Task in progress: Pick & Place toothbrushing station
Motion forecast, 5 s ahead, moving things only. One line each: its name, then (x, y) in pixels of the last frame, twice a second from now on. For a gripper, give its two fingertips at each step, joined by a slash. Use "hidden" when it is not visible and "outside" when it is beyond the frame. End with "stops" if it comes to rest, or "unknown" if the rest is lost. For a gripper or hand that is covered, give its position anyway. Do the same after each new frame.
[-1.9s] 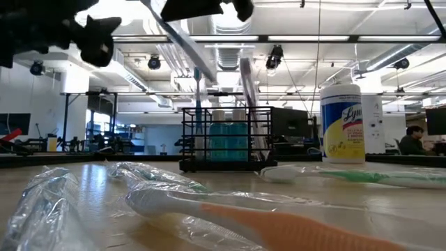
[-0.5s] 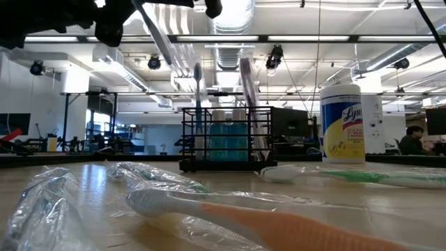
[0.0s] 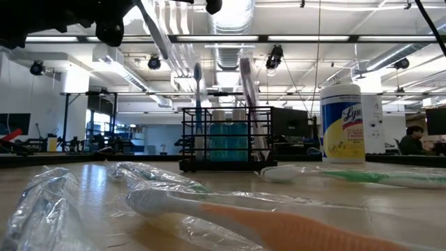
wrapped blue toothbrush: (148, 22) (155, 16) (162, 38) (181, 65) (190, 95) (192, 107) stops
robot's left gripper: outside outside (149, 10)/(148, 9) (175, 42)/(175, 42) (193, 73)/(193, 73) (195, 88)/(196, 88) (189, 76)/(189, 70) (127, 16)/(114, 2) (88, 37)/(87, 37) (76, 37)/(75, 36) (79, 41)/(78, 40)
robot's right gripper: outside outside outside outside outside outside outside outside outside outside (179, 26)/(179, 26)

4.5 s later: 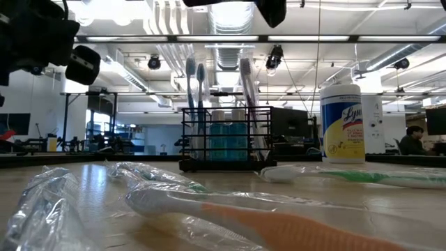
wrapped green toothbrush: (358, 176) (358, 176) (358, 176) (358, 176) (358, 176) (358, 176) (342, 152) (301, 92) (265, 22) (270, 32) (267, 40)
robot's left gripper: (76, 37)/(75, 36) (79, 41)/(78, 40) (78, 51)/(76, 50) (78, 52)/(76, 51) (79, 52)/(78, 51) stops
robot's right gripper: outside (179, 26)/(179, 26) (246, 73)/(246, 73) (301, 108)/(301, 108) (342, 140)/(340, 141) (337, 163)/(337, 163) (346, 183)/(346, 181) (320, 162)/(321, 163) (241, 7)/(242, 8) (266, 27)/(267, 27) (262, 39)/(263, 40)

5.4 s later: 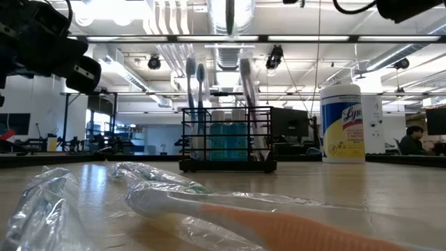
wrapped green toothbrush: (230, 6) (251, 29) (253, 54) (250, 49) (251, 84) (253, 105) stops
robot's right gripper: outside (246, 9)/(246, 10) (249, 52)/(249, 52) (245, 41)/(246, 41) (243, 89)/(244, 89) (245, 88)/(249, 88) (252, 61)/(261, 63) (248, 3)/(253, 10) (220, 28)/(221, 29) (155, 69)/(156, 69) (133, 148)/(151, 149)

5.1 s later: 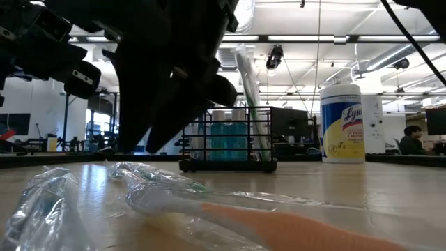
wrapped green and white toothbrush: (156, 178) (165, 178) (178, 140) (190, 58) (187, 22) (187, 27) (197, 29) (202, 29) (202, 30) (199, 32) (184, 37)
robot's left gripper: (81, 64)/(80, 63) (82, 64)/(80, 63) (82, 62)/(81, 61) (90, 45)/(87, 43) (113, 29)/(84, 4) (140, 38)/(127, 15) (171, 23)/(163, 2) (189, 23)/(188, 4) (195, 17)/(196, 0) (197, 8)/(197, 7) outside
robot's right gripper: (127, 149)/(149, 151) (154, 188)/(172, 185) (167, 165)/(168, 165) (184, 42)/(184, 42) (160, 8)/(160, 8) (182, 18)/(183, 18) (191, 22)/(191, 22) (199, 23)/(199, 23) (198, 23)/(199, 23) (198, 24)/(199, 24) outside

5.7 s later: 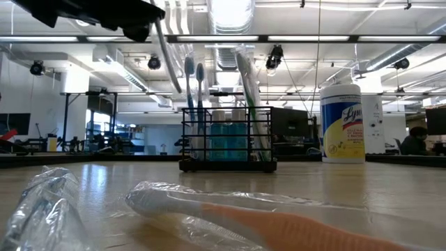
wrapped green and white toothbrush: (164, 44) (180, 53) (186, 82) (194, 102) (192, 107) stops
robot's left gripper: (162, 12)/(161, 11) (181, 24)/(180, 23) (193, 68)/(192, 68) (202, 93)/(202, 93) (202, 95)/(201, 95) (195, 83)/(191, 77) (143, 24)/outside (105, 50)/(78, 29) (89, 52)/(87, 51) (87, 65)/(86, 64) (95, 68)/(94, 68)
robot's right gripper: outside outside outside outside outside outside outside (258, 1)/(258, 1) (250, 5)/(250, 6) (216, 2)/(216, 2) (121, 39)/(121, 39)

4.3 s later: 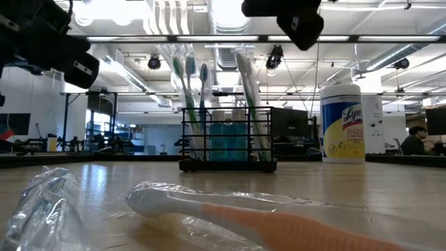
wrapped teal and white toothbrush: (47, 213) (47, 213) (47, 213) (47, 213) (47, 213) (50, 213) (80, 201) (98, 91) hidden (176, 31) (171, 31)
wrapped orange toothbrush: (275, 224) (275, 224) (275, 224) (275, 224) (275, 224) (275, 224) (301, 221) (343, 213) stops
robot's left gripper: (87, 56)/(86, 56) (95, 69)/(94, 68) (95, 67)/(95, 66) (97, 67)/(96, 66) (103, 71)/(102, 70) (105, 73)/(104, 72) (106, 74)/(106, 73) (107, 66)/(106, 64) (105, 41)/(87, 23) (122, 46)/(102, 27) (167, 33)/(155, 11)
robot's right gripper: (242, 9)/(242, 10) (150, 8)/(150, 8) (86, 75)/(86, 75) (58, 92)/(89, 110) (44, 111)/(99, 139) (19, 161)/(84, 185) (58, 184)/(90, 192) (63, 70)/(63, 70) outside outside outside

